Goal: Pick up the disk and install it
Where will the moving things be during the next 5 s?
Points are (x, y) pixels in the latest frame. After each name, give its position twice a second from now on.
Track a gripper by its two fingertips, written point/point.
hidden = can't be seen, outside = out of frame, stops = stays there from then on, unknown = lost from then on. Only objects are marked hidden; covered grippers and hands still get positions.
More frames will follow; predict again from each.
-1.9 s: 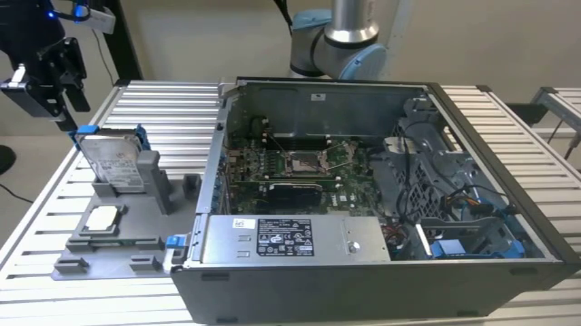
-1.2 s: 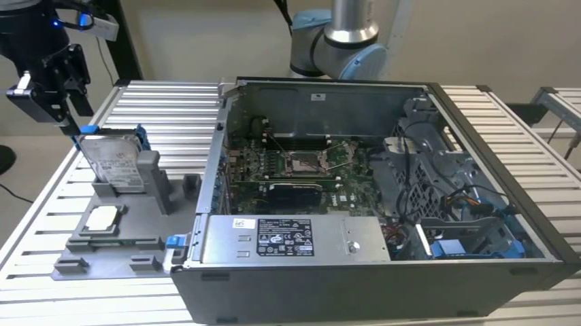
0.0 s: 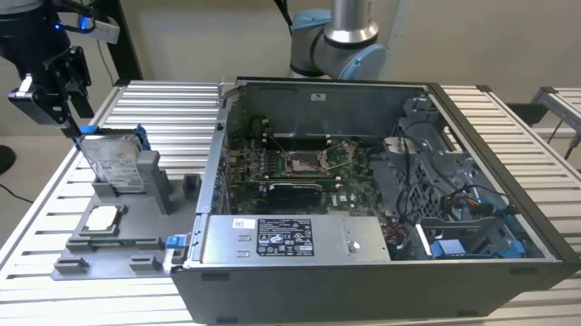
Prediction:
gripper: (88, 102)/(64, 138) (89, 105)/(65, 140) (90, 108)/(68, 143) (92, 111)/(70, 147) (94, 114)/(73, 150) (94, 111)/(73, 146) (92, 105)/(70, 140) (93, 105)/(71, 139) (96, 108)/(75, 142) (99, 111)/(79, 145) (101, 115)/(81, 149)

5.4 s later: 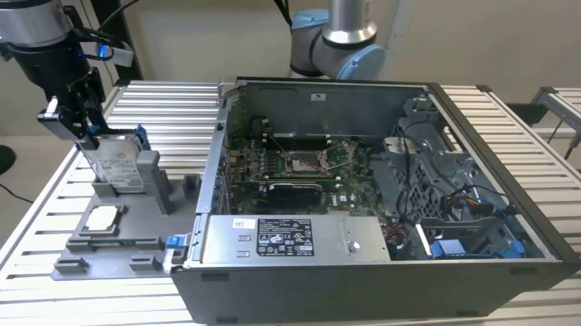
gripper: (102, 117)/(82, 151) (103, 120)/(85, 155) (104, 122)/(85, 156) (103, 122)/(84, 156) (100, 124)/(80, 158) (100, 124)/(81, 158) (102, 124)/(83, 158) (102, 124)/(84, 158) (102, 124)/(84, 158) (97, 146)/(97, 146) (97, 146)/(97, 146)

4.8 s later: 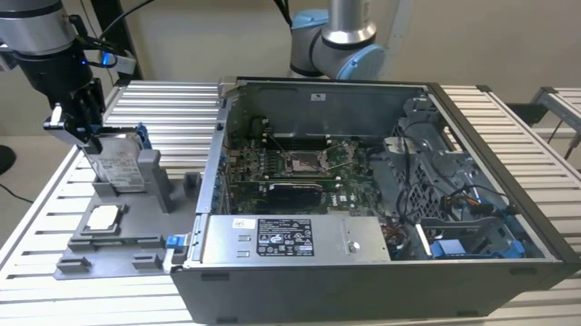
hard disk in blue caddy: (117, 159) (117, 159) (117, 159) (117, 159) (117, 158) (116, 156) (115, 153) (114, 150) (112, 147) (110, 142) (107, 134)
gripper: (97, 146)/(97, 146) (97, 146)/(97, 146) (97, 146)/(97, 146) (97, 146)/(97, 146) (97, 146)/(97, 146) (95, 142)/(95, 142) (94, 140)/(94, 140) (92, 137)/(92, 137) (91, 134)/(91, 134) (88, 128)/(88, 128) (83, 118)/(83, 118)

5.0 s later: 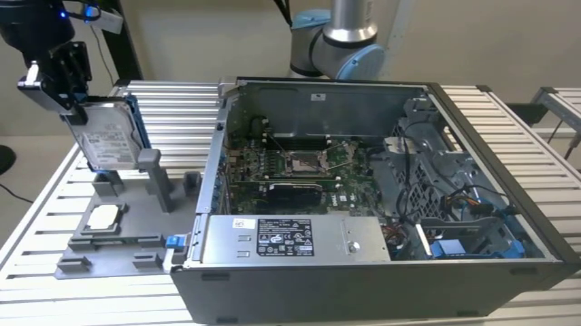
hard disk in blue caddy: (107, 134) (103, 123) (101, 118) (101, 117) (101, 117) (101, 116) (101, 116) (100, 116) (100, 115) (98, 110) (96, 106)
gripper: (83, 118)/(83, 118) (77, 105)/(77, 105) (72, 97)/(72, 97) (72, 97)/(72, 97) (72, 97)/(72, 97) (72, 96)/(72, 96) (72, 96)/(72, 96) (72, 96)/(72, 96) (71, 96)/(71, 96) (68, 90)/(68, 90) (67, 85)/(67, 85)

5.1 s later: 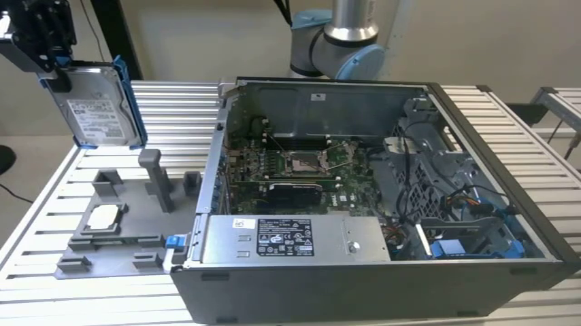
hard disk in blue caddy: (95, 105) (93, 99) (92, 93) (94, 88) (101, 87) (107, 86) (106, 79) (104, 71) (102, 63) (99, 55) (98, 50)
gripper: (67, 84)/(67, 84) (63, 75)/(63, 75) (61, 70)/(61, 70) (64, 65)/(64, 65) (73, 64)/(73, 64) (81, 63)/(81, 63) (80, 60)/(80, 60) (76, 51)/(76, 51) (74, 40)/(74, 40) (70, 28)/(70, 28) (67, 18)/(67, 18)

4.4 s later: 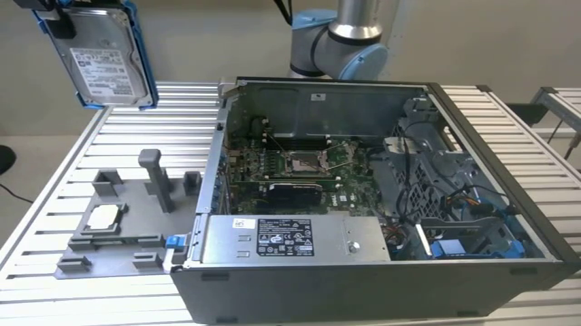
hard disk in blue caddy: (100, 56) (98, 51) (96, 45) (95, 41) (98, 42) (108, 42) (124, 43) (140, 43) (156, 44) (173, 44) (189, 44)
gripper: (71, 30)/(71, 30) (68, 20)/(68, 20) (64, 12)/(64, 12) (64, 11)/(64, 11) (66, 11)/(66, 11) (80, 12)/(80, 12) (97, 13)/(97, 13) (115, 14)/(115, 14) (133, 14)/(133, 14) (152, 15)/(152, 15) (170, 16)/(170, 16)

